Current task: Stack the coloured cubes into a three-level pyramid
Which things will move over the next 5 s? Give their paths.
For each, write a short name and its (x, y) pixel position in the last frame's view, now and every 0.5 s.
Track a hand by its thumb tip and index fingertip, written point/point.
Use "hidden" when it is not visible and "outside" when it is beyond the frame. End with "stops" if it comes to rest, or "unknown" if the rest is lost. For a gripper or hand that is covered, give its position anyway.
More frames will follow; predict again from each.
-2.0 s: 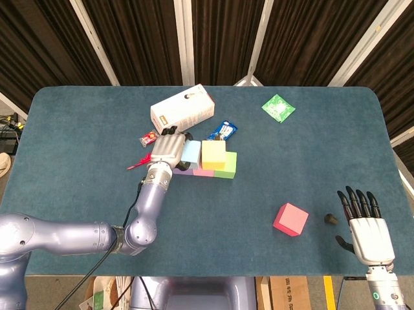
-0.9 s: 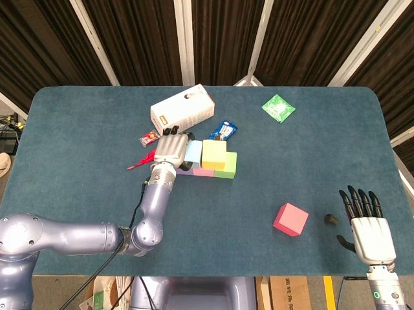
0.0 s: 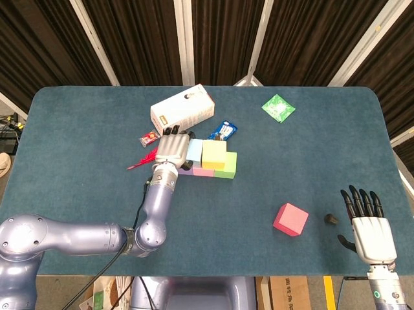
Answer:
left robot hand: (191, 163)/(194, 138) (191, 164)/(194, 135) (193, 162)/(196, 126) (168, 154)/(169, 108) (102, 168)/(97, 118) (68, 198)/(61, 153) (49, 218)/(40, 178) (46, 217)/(37, 178) (43, 214)/(32, 175) (39, 213)/(28, 174) (39, 213)/(28, 174)
right robot hand: (338, 236)/(342, 191) (339, 235)/(343, 190) (339, 236)/(344, 190) (335, 239)/(342, 192) (317, 245)/(326, 197) (298, 238)/(304, 191) (288, 229)/(293, 184) (288, 226)/(295, 182) (284, 230)/(291, 185) (284, 232)/(292, 188) (288, 234)/(296, 193)

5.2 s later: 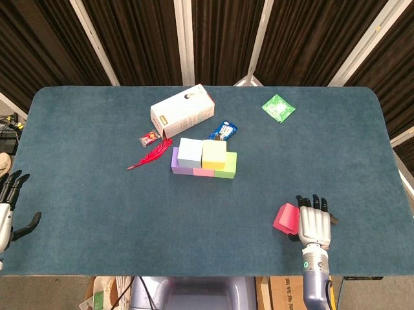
red cube: (290, 220) (290, 220) (290, 219) (290, 219) (289, 213) (304, 171) (255, 146) (219, 138) (203, 142) (199, 142) (200, 143)
left robot hand: (39, 213)/(29, 174) (39, 212)/(28, 174) (38, 211)/(27, 174) (37, 210)/(25, 173) (35, 210)/(23, 172) (30, 209)/(16, 172) (22, 207)/(7, 171) (20, 206)/(3, 170) stops
right robot hand: (289, 235)/(297, 196) (289, 234)/(296, 200) (289, 233)/(295, 202) (287, 232)/(294, 203) (287, 227)/(294, 197) (304, 188)/(311, 154) (259, 163)/(260, 124) (224, 155)/(221, 116) (207, 157)/(203, 120) (203, 157)/(198, 121) (203, 157)/(198, 121)

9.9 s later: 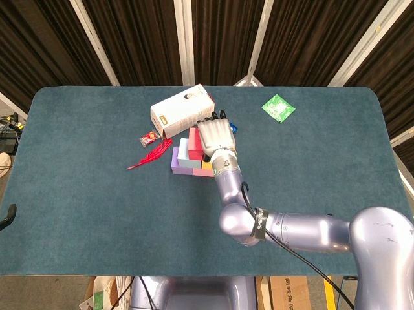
left robot hand: (14, 205)/(0, 170) (14, 204)/(0, 170) (13, 203)/(0, 170) (19, 203)/(5, 169) (36, 200)/(24, 163) (65, 191)/(63, 154) (99, 182)/(105, 149) (119, 180)/(126, 148) (128, 182)/(136, 151) (144, 183)/(151, 152) (157, 182)/(165, 151)
right robot hand: (205, 160)/(199, 121) (206, 161)/(198, 120) (206, 161)/(198, 117) (220, 161)/(214, 115) (257, 168)/(257, 122) (294, 181)/(298, 137) (308, 195)/(315, 152) (320, 209)/(329, 168) (327, 219)/(337, 181) stops

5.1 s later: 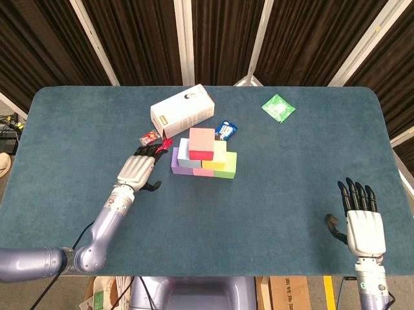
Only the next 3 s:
left robot hand: (160, 182)/(168, 151) (164, 184)/(171, 153) (169, 185)/(177, 154) (171, 186)/(178, 155) (169, 185)/(176, 154) (140, 186)/(144, 154) (85, 198)/(82, 163)
right robot hand: (327, 219)/(339, 181) (329, 219)/(342, 181) (332, 219)/(345, 180) (333, 219)/(347, 180) (334, 219)/(348, 180) (333, 219)/(347, 180) (330, 218)/(342, 181)

